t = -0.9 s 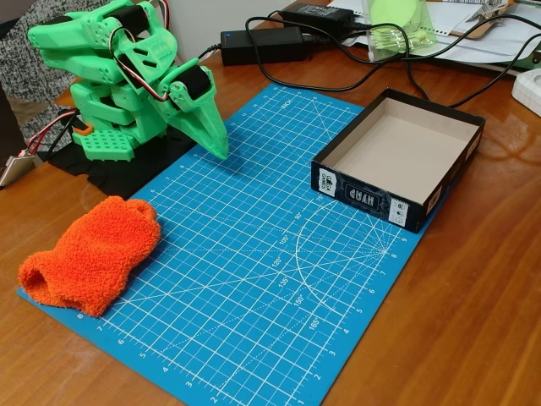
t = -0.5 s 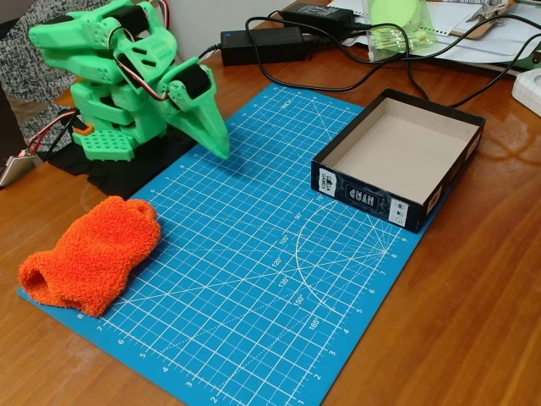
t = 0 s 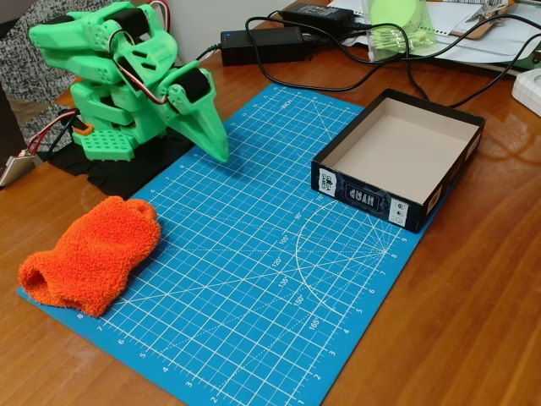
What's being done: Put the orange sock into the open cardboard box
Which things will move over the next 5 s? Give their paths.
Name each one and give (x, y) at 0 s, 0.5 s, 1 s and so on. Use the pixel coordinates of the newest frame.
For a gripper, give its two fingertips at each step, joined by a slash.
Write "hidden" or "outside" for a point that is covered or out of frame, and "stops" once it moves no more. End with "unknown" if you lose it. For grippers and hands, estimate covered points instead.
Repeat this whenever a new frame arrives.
orange sock: (91, 256) (91, 256) (91, 256) (91, 256) (94, 250) (155, 198) (296, 105) (376, 112) (395, 150) (396, 163) (396, 163)
gripper: (226, 160)/(226, 160) (215, 161)/(215, 161) (120, 157)/(154, 163) (38, 189)/(57, 196) (53, 266)/(97, 293) (107, 249)/(110, 250) (304, 122)/(306, 121) (383, 102)/(391, 98) (353, 133)/(389, 119) (254, 124)/(255, 124) (219, 152)/(219, 152)

